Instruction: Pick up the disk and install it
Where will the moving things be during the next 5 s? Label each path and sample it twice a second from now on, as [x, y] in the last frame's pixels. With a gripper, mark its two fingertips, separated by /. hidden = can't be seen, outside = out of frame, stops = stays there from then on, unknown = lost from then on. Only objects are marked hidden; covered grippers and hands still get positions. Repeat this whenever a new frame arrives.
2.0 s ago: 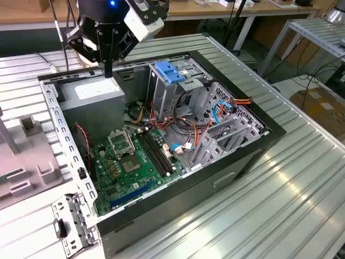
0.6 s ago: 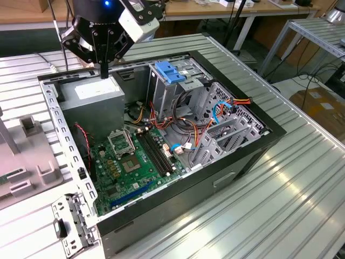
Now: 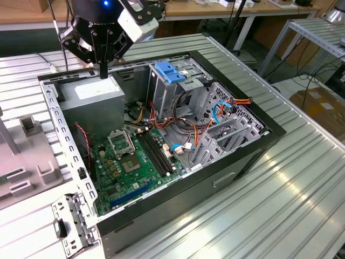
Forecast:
gripper: [105, 77]/[104, 78] [104, 78]/[104, 78] [104, 78]/[103, 78] [103, 78]/[102, 78] [102, 78]/[101, 78] [101, 78]/[100, 78] [100, 78]/[100, 78] stops

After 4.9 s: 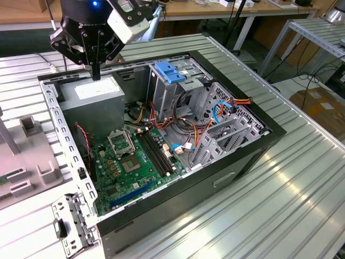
gripper: [98, 79]/[97, 79] [97, 79]/[96, 79] [96, 79]/[95, 79] [95, 80]/[94, 80] [94, 80]/[94, 80] [93, 80]/[93, 80] [92, 80]/[92, 80] [91, 80]/[91, 80] [90, 81]/[89, 81] stops

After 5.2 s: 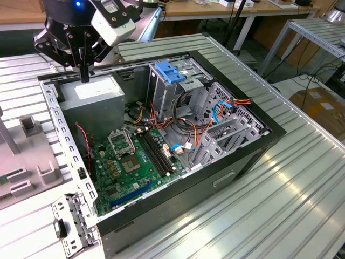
gripper: [86, 81]/[86, 81] [85, 82]/[85, 82] [84, 82]/[83, 82] [82, 82]/[82, 82] [81, 82]/[81, 82] [80, 83]/[79, 83] [78, 83]/[78, 83] [76, 83]/[76, 83] [74, 84]/[73, 84] [71, 84]/[71, 85] [69, 85]/[69, 85]

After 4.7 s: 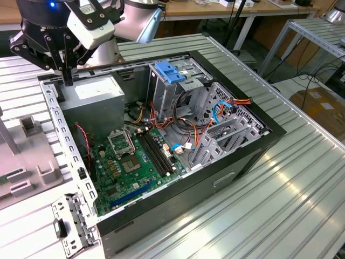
gripper: [71, 85]/[70, 85] [69, 85]/[68, 85] [67, 85]/[66, 86] [63, 86]/[63, 86] [60, 87]/[60, 87] [58, 87]/[58, 87] [56, 88]/[55, 88] [53, 88]/[53, 88] [51, 89]/[50, 89] [48, 89]/[48, 89] [46, 90]/[46, 90]

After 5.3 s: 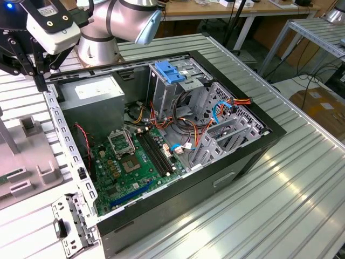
gripper: [44, 90]/[44, 90] [41, 91]/[41, 91] [38, 92]/[37, 92] [34, 92]/[34, 92] [32, 93]/[32, 93] [30, 93]/[29, 93] [26, 94]/[25, 94] [23, 95]/[22, 95] [19, 96]/[19, 96] [15, 97]/[15, 97] [11, 98]/[10, 98]

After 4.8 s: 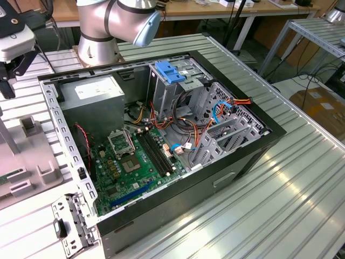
gripper: [12, 97]/[12, 97] [7, 98]/[7, 98] [3, 99]/[3, 99] outside outside outside outside outside outside outside outside

